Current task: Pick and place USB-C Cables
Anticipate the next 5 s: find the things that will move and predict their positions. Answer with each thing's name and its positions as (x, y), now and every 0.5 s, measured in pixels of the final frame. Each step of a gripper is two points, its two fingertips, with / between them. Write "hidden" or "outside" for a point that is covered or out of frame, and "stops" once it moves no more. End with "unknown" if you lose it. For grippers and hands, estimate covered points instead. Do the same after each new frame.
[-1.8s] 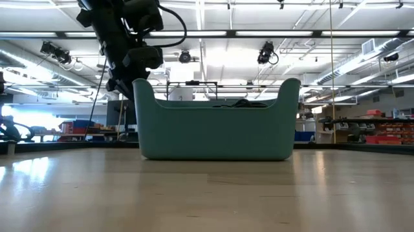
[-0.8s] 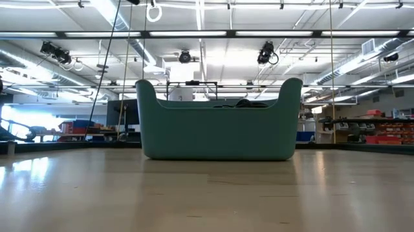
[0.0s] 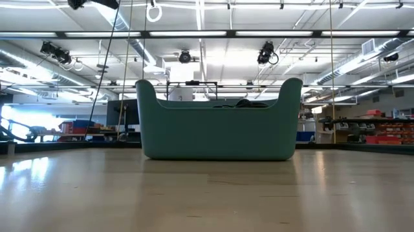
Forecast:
robot's left gripper: (118, 7)/(118, 7) (113, 24)/(113, 24) (105, 28)/(104, 25) outside outside (142, 20)/(141, 18) outside (110, 2)/(109, 0) (105, 18)/(103, 17) (102, 43)/(100, 42) (103, 42)/(101, 41)

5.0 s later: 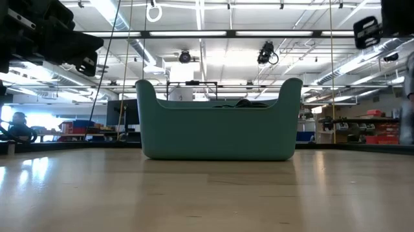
robot's left gripper: (103, 42)/(101, 41) (103, 40)/(101, 38) (105, 52)/(104, 50) (106, 42)/(105, 41) (106, 49)/(104, 47) stops
robot's right gripper: outside (366, 30)/(364, 31) (342, 52)/(340, 52) (341, 54)/(340, 55) (341, 54)/(340, 55) (340, 48)/(339, 49) (330, 29)/(329, 30) (326, 8)/(326, 8) (293, 23)/(293, 23) (245, 48)/(245, 48) (208, 82)/(208, 82)

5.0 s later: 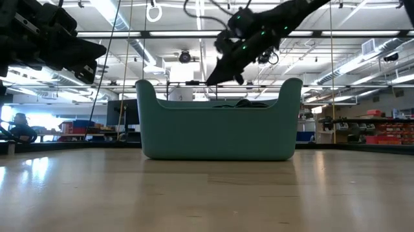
robot's left gripper: (105, 52)/(104, 50) (105, 52)/(104, 50) (105, 54)/(104, 53) (105, 54)/(104, 53) (105, 54)/(104, 53) (105, 54)/(104, 53) (105, 54)/(104, 53) (105, 54)/(104, 53) (105, 54)/(104, 53) (105, 57)/(103, 56) (103, 65)/(102, 64)
robot's right gripper: (208, 82)/(208, 82) (210, 117)/(210, 117) (204, 117)/(204, 117) (200, 115)/(200, 115) (191, 106)/(191, 106) (189, 105)/(189, 105) (204, 53)/(204, 53) outside outside outside (311, 13)/(311, 14)

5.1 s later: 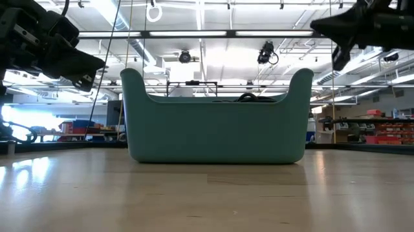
robot's left gripper: (103, 65)/(102, 64) (103, 65)/(102, 64) (106, 48)/(104, 47) (106, 50)/(104, 49) (105, 44)/(103, 43) stops
robot's right gripper: (312, 22)/(312, 22) (309, 52)/(309, 53) (330, 19)/(329, 20) (331, 34)/(330, 35) (338, 45)/(337, 46) (332, 52)/(331, 53) stops

